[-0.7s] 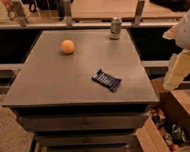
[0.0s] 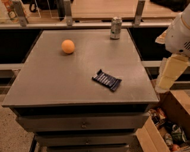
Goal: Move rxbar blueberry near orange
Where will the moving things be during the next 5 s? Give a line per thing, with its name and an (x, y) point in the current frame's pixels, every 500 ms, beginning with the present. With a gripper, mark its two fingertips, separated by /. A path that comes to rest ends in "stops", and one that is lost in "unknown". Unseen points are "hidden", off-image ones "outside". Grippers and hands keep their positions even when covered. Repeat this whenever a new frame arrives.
dark blue rxbar blueberry bar: (107, 80) (107, 80) (107, 80) (107, 80) (107, 80) (107, 80) (107, 79) (108, 78) (108, 77) (108, 76) (107, 75)
robot gripper with tan fingers: (160, 91)/(157, 41) (143, 94)/(145, 44) (127, 97)/(132, 47) (117, 99)/(125, 50) (110, 100)/(119, 52) (107, 98)/(116, 54) (108, 94)/(115, 60) (111, 89)/(116, 68) (113, 85)/(116, 75) (113, 84)/(116, 75) (113, 82)/(115, 74)

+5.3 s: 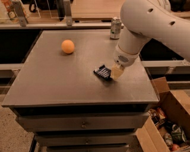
dark blue rxbar blueberry bar: (107, 73) (107, 70) (107, 67) (103, 63) (97, 60) (90, 57) (85, 55) (82, 54) (81, 53) (81, 53) (81, 55)
robot gripper with tan fingers: (113, 78)/(115, 71) (113, 75)/(114, 68) (114, 71)/(114, 65) (110, 67)/(110, 62) (104, 63)/(104, 58) (96, 60)/(96, 56) (90, 58)/(90, 54) (86, 57)/(86, 52) (85, 56)/(85, 51) (85, 57)/(86, 50) (84, 60)/(88, 46)

